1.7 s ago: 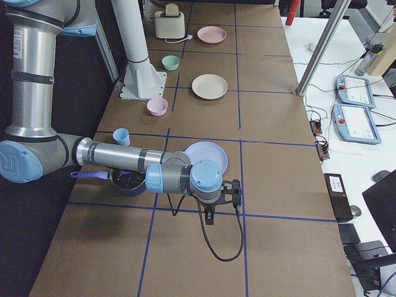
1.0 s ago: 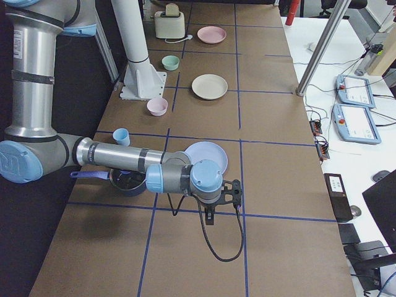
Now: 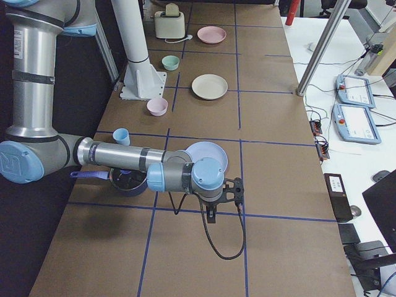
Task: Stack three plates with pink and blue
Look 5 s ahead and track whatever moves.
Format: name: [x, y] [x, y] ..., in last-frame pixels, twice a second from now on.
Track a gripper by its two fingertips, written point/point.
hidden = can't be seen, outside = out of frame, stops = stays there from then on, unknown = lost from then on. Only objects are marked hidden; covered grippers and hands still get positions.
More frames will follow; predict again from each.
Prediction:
pink plate: [212, 35] [212, 35] [212, 35] [212, 35] [212, 35] [212, 35] [212, 34] [214, 30] [218, 26] [220, 43] [221, 63]
robot's left gripper: outside [214, 6]/[214, 10] [211, 17]/[212, 21] [211, 21]/[212, 25] [210, 23]/[210, 27] [209, 25]/[210, 28] [209, 27]/[209, 27] [210, 20]/[210, 21] [214, 17]/[214, 17] [217, 29]/[217, 29] [214, 53]/[214, 53]
robot's right gripper: [212, 193]/[212, 216] [213, 192]/[213, 215] [213, 192]/[213, 215] [213, 192]/[214, 216] [213, 192]/[214, 215] [214, 192]/[214, 215] [214, 192]/[214, 215] [214, 189]/[215, 212] [216, 186]/[217, 208] [218, 180]/[221, 202] [218, 180]/[219, 202]

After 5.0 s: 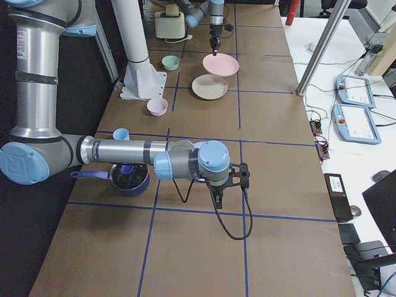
pink plate: [221, 64] [213, 75] [211, 81] [210, 85] stops
blue plate: [205, 161] [205, 161] [205, 161] [205, 161] [205, 161] [205, 161] [205, 161] [205, 162] [208, 157] [214, 144] [216, 118]
robot's left gripper: [213, 54]/[214, 55] [206, 65]/[206, 65] [202, 68]/[203, 69] [202, 68]/[203, 69] [202, 60]/[207, 64] [203, 48]/[209, 52] [203, 44]/[209, 48] [204, 43]/[210, 47] [205, 42]/[211, 47] [208, 37]/[213, 42] [213, 25]/[215, 30]
robot's right gripper: [218, 180]/[219, 202] [220, 170]/[218, 191] [223, 150]/[220, 169] [218, 149]/[215, 167] [213, 157]/[210, 173] [208, 166]/[205, 183] [205, 175]/[203, 192] [203, 181]/[203, 188] [204, 179]/[204, 181] [212, 159]/[212, 160] [226, 120]/[225, 121]

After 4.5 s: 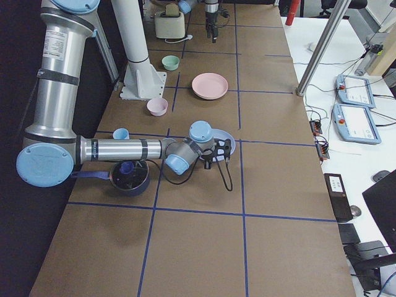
blue plate: [213, 145] [216, 119] [218, 93] [219, 80] [216, 79] [214, 78] [212, 79] [211, 82] [210, 84] stops
robot's left gripper: [208, 38]/[213, 42] [213, 26]/[214, 31] [215, 12]/[215, 18] [217, 4]/[216, 9] [217, 1]/[216, 5] [217, 1]/[216, 5] [217, 1]/[216, 5] [217, 0]/[216, 5] outside/[217, 0] outside outside
robot's right gripper: [211, 161]/[211, 162] [225, 121]/[225, 122] [225, 98]/[224, 99] [212, 88]/[212, 88] [211, 85]/[210, 85] [211, 87]/[211, 88] [211, 89]/[211, 90] [215, 85]/[214, 94] [227, 98]/[227, 111] [229, 125]/[233, 141] [221, 158]/[225, 177]

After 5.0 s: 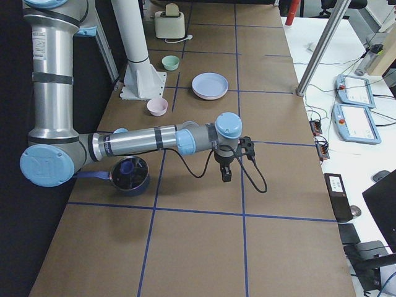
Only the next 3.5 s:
robot's right gripper: [220, 160]/[225, 179] [220, 180]/[222, 201] [219, 194]/[219, 217] [216, 192]/[215, 215] stops

